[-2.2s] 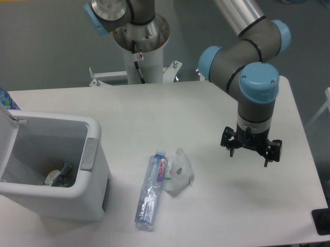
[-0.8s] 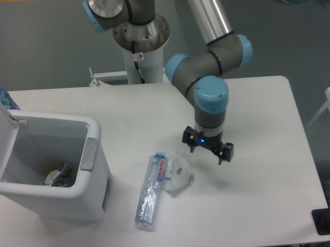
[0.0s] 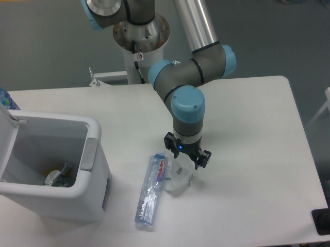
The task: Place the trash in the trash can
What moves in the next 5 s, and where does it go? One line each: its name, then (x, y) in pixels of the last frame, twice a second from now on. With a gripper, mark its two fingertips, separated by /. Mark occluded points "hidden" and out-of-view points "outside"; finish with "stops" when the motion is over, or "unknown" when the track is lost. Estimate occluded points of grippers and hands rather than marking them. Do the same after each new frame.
crumpled white plastic wrapper: (179, 172) (178, 181) (171, 195) (163, 193) (133, 186) (102, 181) (71, 177) (72, 174) stops
gripper: (199, 167)/(177, 156) (188, 166)/(188, 166) (186, 180)/(186, 180) (181, 180)/(181, 180) (142, 154)/(142, 154) (90, 143)/(90, 143) (89, 147)/(53, 127) (135, 175)/(97, 160) (190, 193)/(152, 185) (185, 210)/(152, 202) (178, 217)/(147, 210)

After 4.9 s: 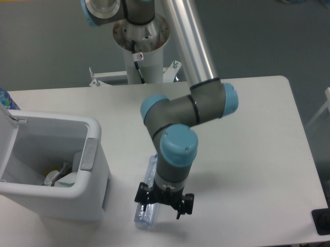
clear plastic bottle: (152, 190) (152, 190) (152, 190) (152, 191) (160, 201) (152, 199) (121, 182) (71, 169) (37, 171) (38, 162) (41, 159)
gripper: (179, 215)/(149, 208) (169, 219)/(140, 212) (166, 218)/(138, 212) (151, 216)/(143, 214) (160, 226)/(153, 224) (167, 238)/(157, 236) (120, 187)/(108, 180) (67, 188)/(55, 179) (24, 199)/(5, 184) (31, 181)/outside (111, 195)/(70, 166)

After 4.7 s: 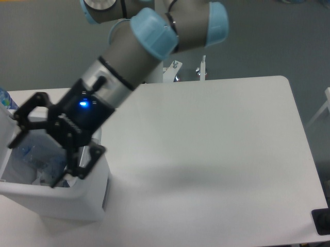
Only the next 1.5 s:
gripper: (49, 183)/(10, 149) (167, 202)/(125, 183) (232, 195)/(193, 185) (262, 177)/(228, 166)

